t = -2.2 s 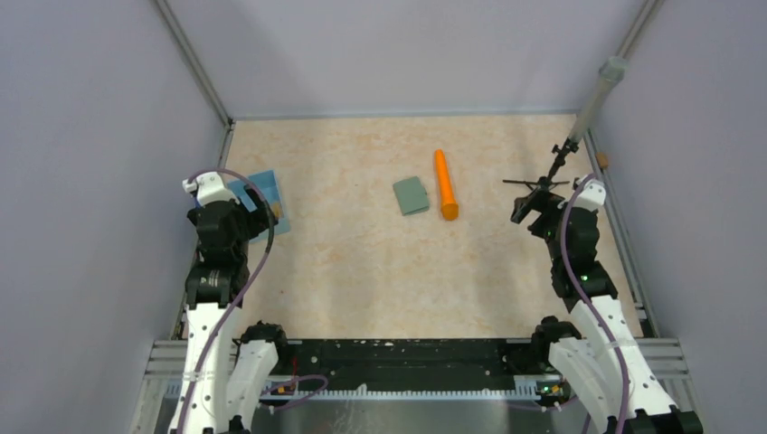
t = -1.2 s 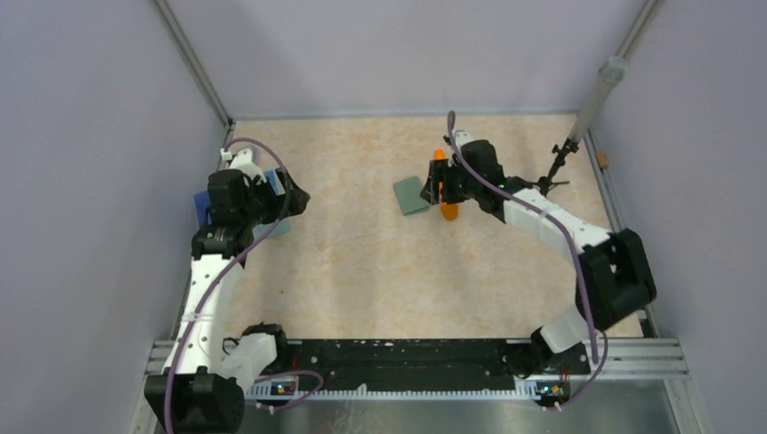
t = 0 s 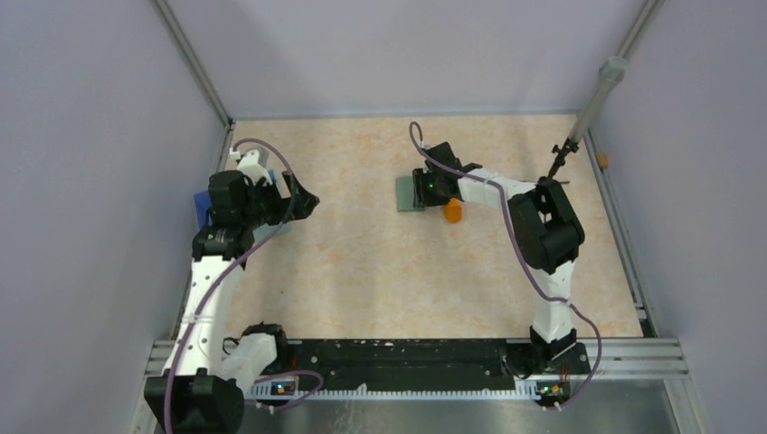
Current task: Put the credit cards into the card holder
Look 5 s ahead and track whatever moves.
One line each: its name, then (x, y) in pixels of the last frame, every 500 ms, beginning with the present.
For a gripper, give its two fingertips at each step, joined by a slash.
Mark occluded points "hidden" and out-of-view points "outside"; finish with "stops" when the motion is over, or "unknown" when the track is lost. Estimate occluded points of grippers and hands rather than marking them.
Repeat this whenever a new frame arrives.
green card holder: (411, 194) (404, 202) (406, 210) (398, 203) (393, 208) (391, 224) (398, 237) (403, 222) (383, 227) (374, 229) (367, 219)
robot's left gripper: (288, 204)/(317, 199) (333, 224)/(357, 220) (357, 225)/(371, 216) (388, 226)/(395, 220) (393, 220)/(393, 220) (387, 244)/(387, 244) (388, 248)/(394, 251) (362, 222)/(379, 209) (361, 226)/(368, 199) (370, 230)/(374, 217) (356, 217)/(356, 216)
robot's right gripper: (414, 207)/(425, 205) (410, 207)/(410, 207) (412, 218)/(412, 218) (411, 212)/(411, 212) (409, 224)/(410, 220) (405, 224)/(413, 210) (399, 219)/(399, 218) (413, 206)/(413, 205) (385, 224)/(386, 223) (370, 233)/(370, 232) (377, 248)/(397, 220)

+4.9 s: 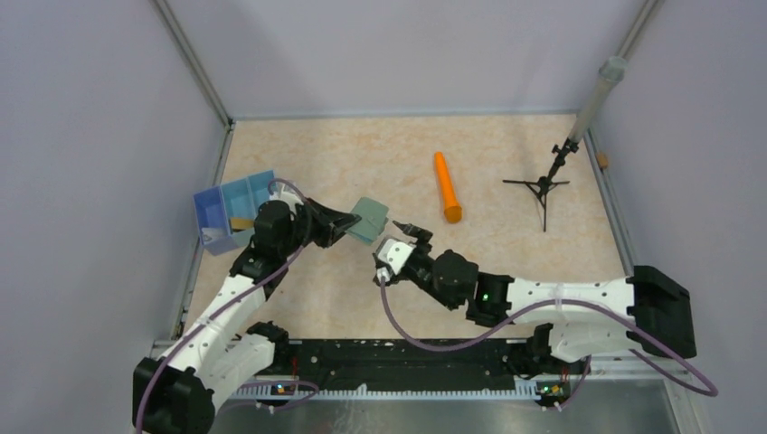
green card holder: (368, 221) (360, 205) (369, 223) (369, 226) (372, 236) (376, 235) (376, 236) (376, 238) (375, 241) (374, 244) (372, 249)
robot's left gripper: (358, 218)/(359, 217) (349, 203)/(350, 203) (359, 219)/(360, 220) (356, 218)/(369, 233) (367, 225)/(372, 231) (372, 225)/(372, 225) (373, 228)/(373, 228) (374, 230)/(374, 230) (374, 234)/(374, 234) stops
robot's right gripper: (374, 251)/(392, 222) (393, 212)/(413, 195) (379, 224)/(386, 212) (380, 222)/(381, 221) (386, 234)/(386, 233) (395, 231)/(405, 213) (389, 238)/(394, 225) (386, 249)/(389, 237) (383, 255)/(383, 249) (381, 255)/(381, 255) (378, 264)/(378, 259)

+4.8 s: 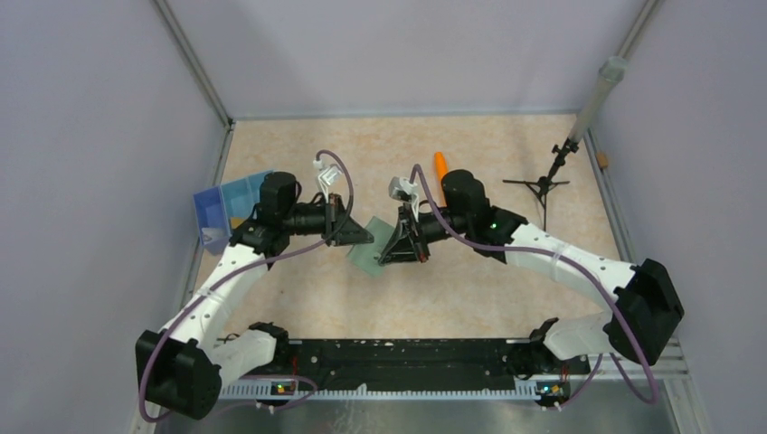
green card holder: (373, 246) (372, 255) (372, 259) (373, 261) (375, 262) (380, 265) (385, 267) (387, 269) (387, 269) (385, 270) (381, 270)
robot's left gripper: (372, 236)/(372, 236) (365, 242)/(365, 242) (368, 254)/(368, 254) (366, 255)/(366, 255) (366, 255)/(366, 255) (365, 260)/(369, 258) (361, 270)/(382, 261) (371, 265)/(391, 258) (373, 265)/(391, 260) (374, 265)/(390, 261) (369, 263)/(384, 261)
robot's right gripper: (377, 262)/(377, 262) (385, 248)/(398, 233) (383, 267)/(397, 265) (391, 268)/(404, 267) (393, 270)/(398, 270) (398, 269)/(398, 269) (405, 268)/(405, 268) stops

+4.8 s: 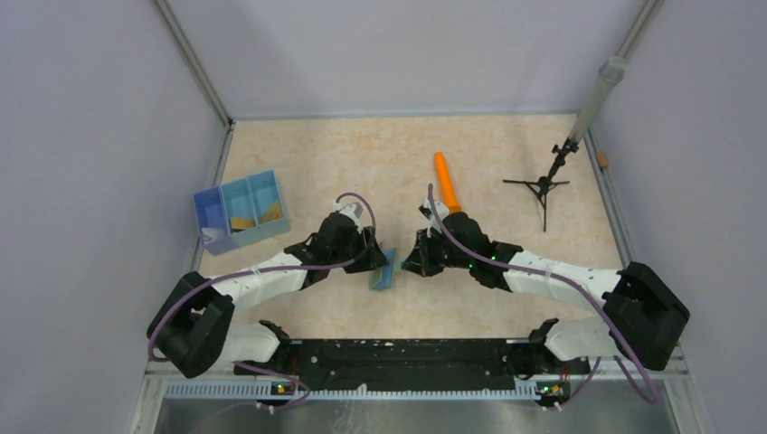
robot's left gripper: (373, 264)/(387, 261) (356, 267)/(371, 265) (337, 267)/(357, 264) (346, 254)/(371, 247) (361, 266)/(390, 261) (366, 262)/(393, 256) (370, 265)/(397, 258) (372, 266)/(398, 260) (362, 264)/(389, 259) (345, 268)/(374, 262) (350, 267)/(367, 263)
robot's right gripper: (403, 265)/(403, 265) (407, 262)/(408, 262) (414, 259)/(414, 259) (416, 260)/(416, 260) (417, 261)/(417, 261) (412, 257)/(412, 257) (412, 258)/(412, 257) (412, 258)/(412, 257) (413, 257)/(414, 257) stops

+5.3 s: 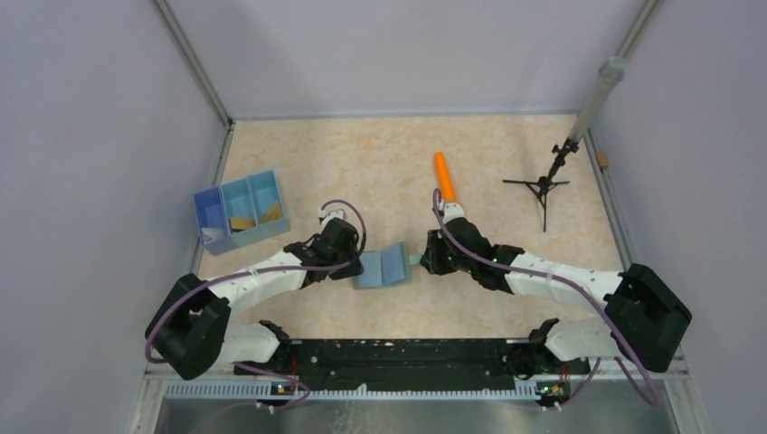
robot's left gripper: (352, 271)/(362, 268) (353, 271)/(358, 270) (353, 270)/(358, 269) (351, 273)/(355, 272) (348, 274)/(357, 271) (333, 251)/(359, 245) (290, 235)/(316, 225) (269, 226)/(296, 215) (255, 218)/(283, 204) (266, 213)/(291, 200) (267, 215)/(286, 205)
robot's right gripper: (422, 260)/(426, 259) (412, 251)/(427, 247) (392, 262)/(397, 260) (392, 276)/(398, 274) (393, 277)/(400, 275) (387, 267)/(395, 264) (375, 267)/(382, 264) (370, 269)/(377, 266) (370, 272)/(380, 266) (368, 271)/(379, 263) (363, 272)/(374, 265)

